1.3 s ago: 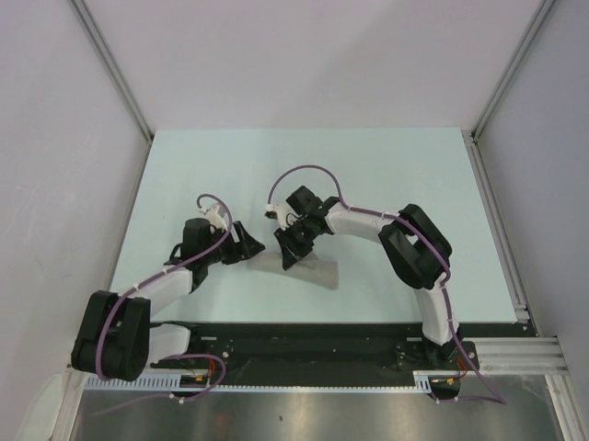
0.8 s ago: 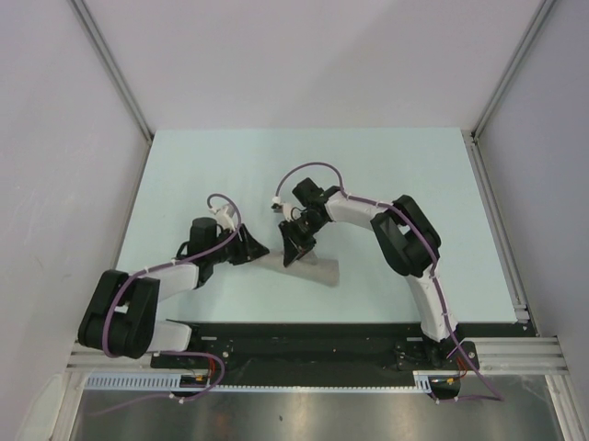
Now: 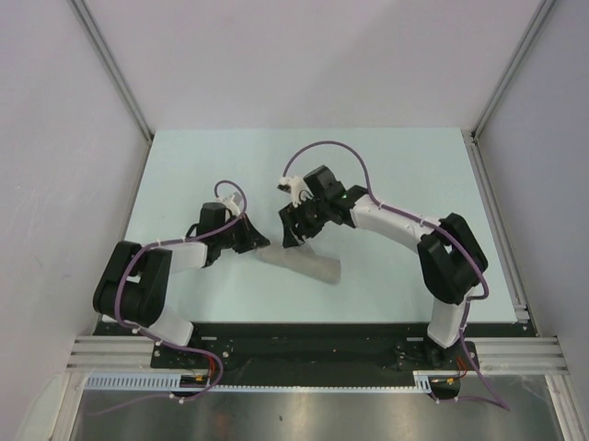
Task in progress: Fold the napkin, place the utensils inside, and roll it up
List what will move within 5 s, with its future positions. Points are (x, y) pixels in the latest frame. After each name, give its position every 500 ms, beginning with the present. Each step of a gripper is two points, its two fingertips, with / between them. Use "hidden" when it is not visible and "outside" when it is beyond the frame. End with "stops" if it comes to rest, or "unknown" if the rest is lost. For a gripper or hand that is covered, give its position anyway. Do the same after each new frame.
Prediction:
grey rolled napkin: (300, 262) (300, 260) (300, 258) (300, 253) (303, 254) (303, 251) (305, 247) (306, 244) (307, 243) (309, 242) (310, 239)
robot's left gripper: (268, 242)/(268, 242) (269, 240)/(269, 240) (269, 239)/(272, 237) (254, 231)/(269, 225) (266, 236)/(275, 233) (275, 237)/(275, 237) (277, 234)/(277, 234) (278, 232)/(278, 232) (279, 230)/(279, 230) (268, 223)/(278, 218) (251, 234)/(265, 228)
robot's right gripper: (284, 246)/(296, 236) (286, 265)/(295, 247) (292, 263)/(297, 253) (291, 259)/(294, 255) (292, 257)/(294, 254) (289, 255)/(297, 250) (281, 258)/(291, 240) (289, 256)/(299, 238) (292, 252)/(301, 234) (295, 245)/(301, 235) (296, 240)/(302, 234)

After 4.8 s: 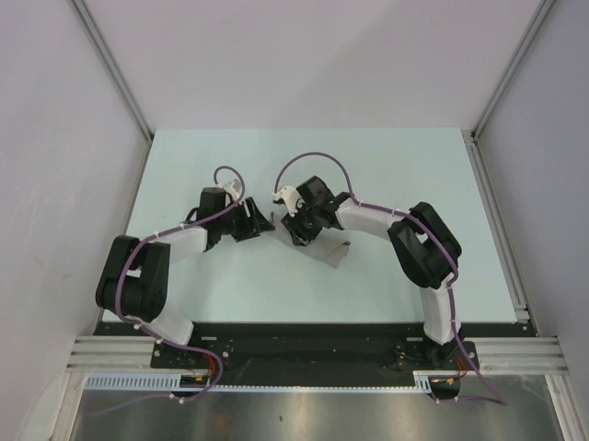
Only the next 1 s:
robot's left gripper: (260, 232)/(273, 227) (249, 230)/(262, 224) (233, 220)/(252, 211)
robot's right gripper: (295, 243)/(301, 235) (296, 239)/(302, 233) (292, 229)/(305, 217)

